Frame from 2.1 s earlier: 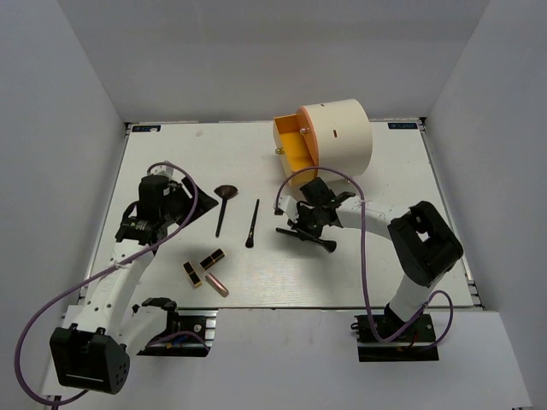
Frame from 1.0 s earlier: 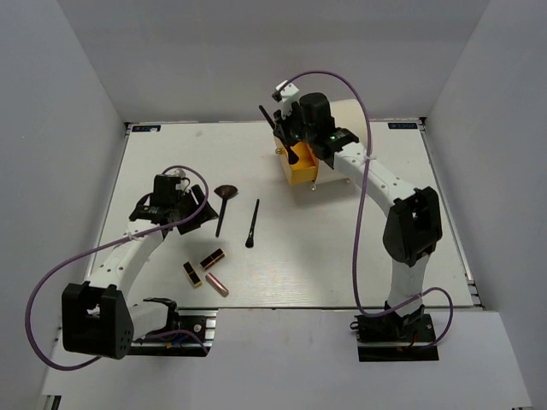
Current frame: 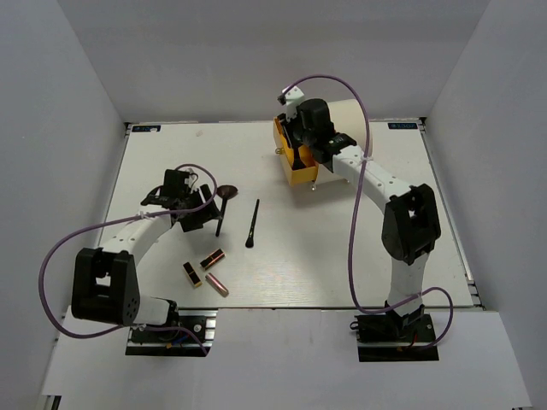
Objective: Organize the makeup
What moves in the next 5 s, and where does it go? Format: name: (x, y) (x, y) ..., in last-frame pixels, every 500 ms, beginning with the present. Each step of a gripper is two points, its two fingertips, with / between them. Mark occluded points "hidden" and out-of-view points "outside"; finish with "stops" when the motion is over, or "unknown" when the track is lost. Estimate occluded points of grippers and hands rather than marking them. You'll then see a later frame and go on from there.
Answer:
fan-shaped makeup brush: (223, 207) (223, 207) (223, 207) (222, 207) (245, 156) (278, 129) (292, 129) (290, 149) stops
robot's left gripper: (203, 225)/(221, 217) (207, 220)/(224, 214) (213, 210)/(227, 208) (220, 210)/(223, 210) (245, 155)/(248, 154) (279, 128)/(281, 127) (293, 130)/(296, 128) (287, 136)/(300, 129) (288, 124)/(294, 121) (250, 146)/(264, 143) (251, 217)/(272, 218)
robot's right gripper: (284, 133)/(291, 129) (282, 121)/(287, 117) (304, 132)/(309, 129) (327, 130)/(332, 127) (342, 135)/(347, 133) (350, 136)/(355, 134) (353, 136)/(358, 135) (354, 135)/(360, 134) (355, 135)/(360, 134) (359, 137)/(368, 134) (365, 147)/(375, 144)

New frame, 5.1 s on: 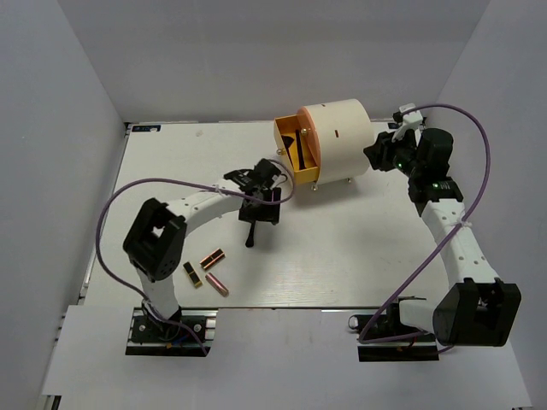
slim black makeup brush: (253, 225) (255, 225) (257, 225) (262, 211) (277, 172) (291, 135) (296, 144) (296, 151) (296, 151) (297, 151) (301, 150)
robot's left gripper: (253, 220)/(273, 222) (250, 220)/(268, 222) (254, 221)/(262, 221) (255, 223)/(257, 223) (286, 142)/(287, 142) (290, 127)/(291, 126) (288, 133)/(302, 125) (265, 124)/(265, 124) (259, 156)/(266, 145) (277, 151)/(281, 141) (289, 143)/(292, 134)
robot's right gripper: (365, 149)/(376, 145) (365, 155)/(375, 152) (366, 156)/(376, 153) (367, 157)/(377, 154) (368, 159)/(378, 156) (368, 160)/(378, 157) (368, 159)/(379, 156) (369, 130)/(392, 125) (361, 118)/(378, 118) (359, 123)/(368, 124) (360, 124)/(367, 125)

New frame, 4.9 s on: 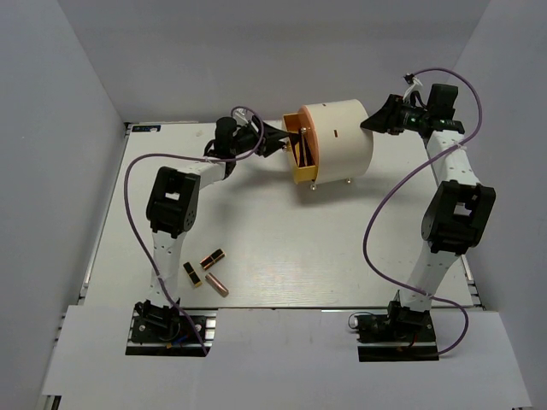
yellow drawer: (303, 149) (317, 147) (320, 146) (320, 146) (320, 146) (320, 146) (320, 146) (320, 146) (320, 146) (319, 147) (315, 151)
pale green drawer: hidden (315, 161) (316, 161) (316, 161) (316, 161) (316, 161) (316, 161) (316, 161) (316, 161) (312, 161) (296, 163)
robot's left gripper: (286, 144)/(289, 135) (301, 142)/(303, 134) (305, 137)/(305, 135) (303, 145)/(305, 134) (292, 155)/(294, 144) (292, 155)/(295, 145) (296, 160)/(300, 150) (300, 164)/(303, 156) (302, 162)/(303, 158) (298, 167)/(299, 163) (278, 171)/(279, 167)

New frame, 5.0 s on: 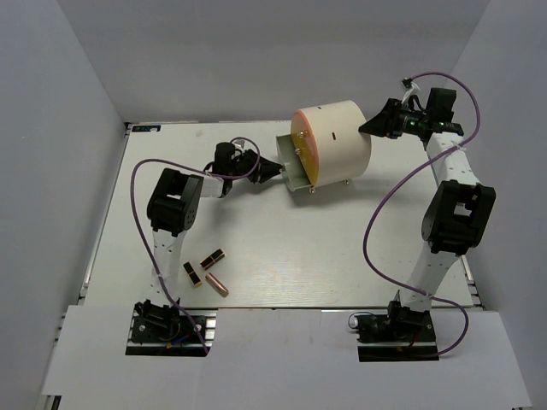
black and gold lipstick: (212, 259) (212, 259) (212, 259) (212, 259) (212, 259) (212, 259) (212, 259) (216, 251) (247, 184) hidden hidden
robot's left gripper: (279, 171)/(280, 167) (271, 176)/(274, 166) (253, 173)/(259, 159) (220, 175)/(221, 174) (179, 224)/(196, 210) (156, 255)/(169, 235) (152, 262)/(165, 241) (158, 264)/(170, 244) (177, 266)/(191, 247) stops
robot's right gripper: (360, 129)/(367, 129) (359, 130)/(370, 131) (371, 129)/(385, 128) (353, 164)/(354, 163) (275, 230)/(264, 211) (238, 253)/(225, 235) (223, 263)/(213, 249) (224, 256)/(220, 250) (252, 189)/(253, 183) (284, 161)/(287, 155) (292, 164)/(295, 159)

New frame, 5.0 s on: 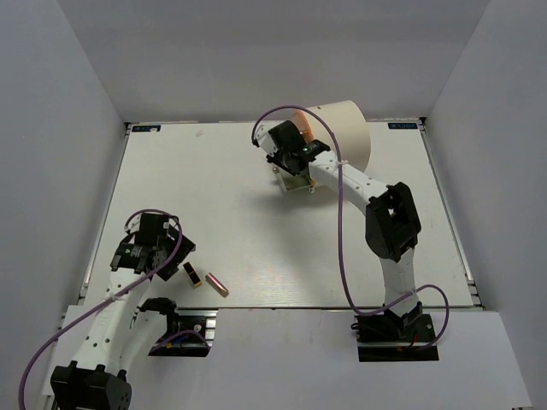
black and gold lipstick: (192, 274) (192, 274) (193, 274) (195, 273) (206, 256) (254, 167) (291, 156) (298, 172) stops
rose-gold lipstick tube: (217, 284) (217, 284) (217, 284) (218, 284) (220, 284) (215, 284) (214, 284) (219, 284) (218, 284) (215, 284) (225, 276)
robot's left gripper: (177, 267)/(192, 249) (179, 274)/(195, 256) (182, 278)/(199, 263) (190, 275)/(199, 269) (199, 256)/(205, 252) (255, 163)/(260, 159) (284, 155)/(295, 148) (272, 155)/(276, 153) (216, 254)/(234, 245) (211, 290)/(230, 280) (225, 288)/(231, 285)
robot's right gripper: (292, 166)/(296, 160) (288, 180)/(295, 168) (280, 170)/(289, 159) (288, 157)/(298, 147) (302, 155)/(312, 147) (317, 153)/(317, 153) (321, 164)/(321, 164) (319, 166)/(320, 165) (309, 194)/(317, 175) (309, 201)/(317, 183) (310, 205)/(319, 188)

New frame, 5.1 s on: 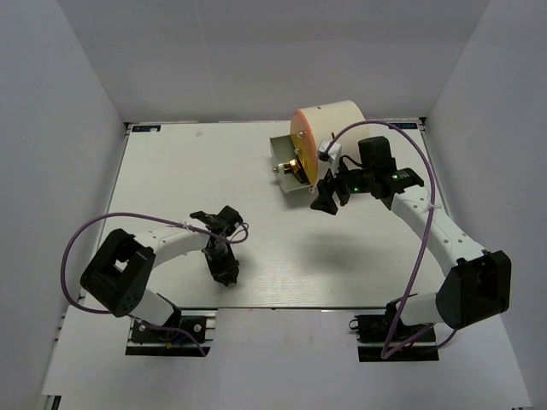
rose-gold lipstick tube: (227, 274) hidden hidden (294, 177) (293, 179) (293, 179) (293, 179) hidden hidden hidden hidden
pale green drawer: (291, 164) (291, 164) (296, 163) (296, 163) (294, 164) (294, 164) (295, 164) (305, 163) (312, 162) stops
robot's left gripper: (228, 283)/(234, 281) (288, 187)/(293, 185) (294, 171)/(300, 169) (288, 166)/(304, 161) (247, 161)/(251, 157) (260, 183)/(268, 170) (274, 174)/(278, 165) (282, 164)/(285, 157) (296, 161)/(298, 156) (276, 168)/(282, 151) (247, 152)/(261, 143)
robot's right gripper: (310, 205)/(319, 188) (319, 191)/(320, 189) (331, 185)/(333, 183) (331, 184)/(338, 176) (339, 127)/(361, 119) (357, 117)/(375, 117) (360, 116)/(367, 117) (360, 118)/(365, 118) (361, 118)/(366, 119) (365, 119)/(380, 122) (386, 127)/(408, 123)

